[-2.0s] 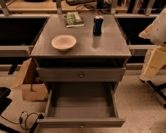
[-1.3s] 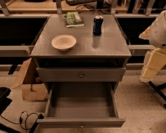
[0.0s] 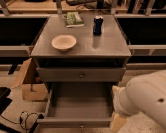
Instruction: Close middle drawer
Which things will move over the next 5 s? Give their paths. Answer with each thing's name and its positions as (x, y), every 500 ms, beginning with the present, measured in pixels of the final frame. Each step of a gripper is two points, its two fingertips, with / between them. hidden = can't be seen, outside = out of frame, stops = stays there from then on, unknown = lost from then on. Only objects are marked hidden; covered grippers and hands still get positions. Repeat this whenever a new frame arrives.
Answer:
grey middle drawer: (81, 105) (81, 105) (81, 105) (81, 105) (81, 105) (81, 105) (81, 105) (81, 105) (81, 104) (81, 103) (81, 100)
robot gripper: (114, 87)/(113, 130) (117, 97)/(116, 132) (113, 105)/(112, 132) (109, 114)/(109, 132) outside outside outside outside outside outside outside

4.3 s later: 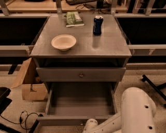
grey middle drawer: (81, 104) (81, 101) (81, 98) (81, 96) (81, 96) (81, 96) (81, 96) (81, 92) (81, 89) (81, 87) (81, 87)
robot gripper: outside outside outside (86, 113)/(85, 123) (85, 118)/(84, 128) (83, 125)/(82, 132) (82, 124)/(80, 132) (83, 114)/(82, 122) (85, 105)/(85, 113) (87, 100)/(86, 107) (86, 103)/(86, 110)

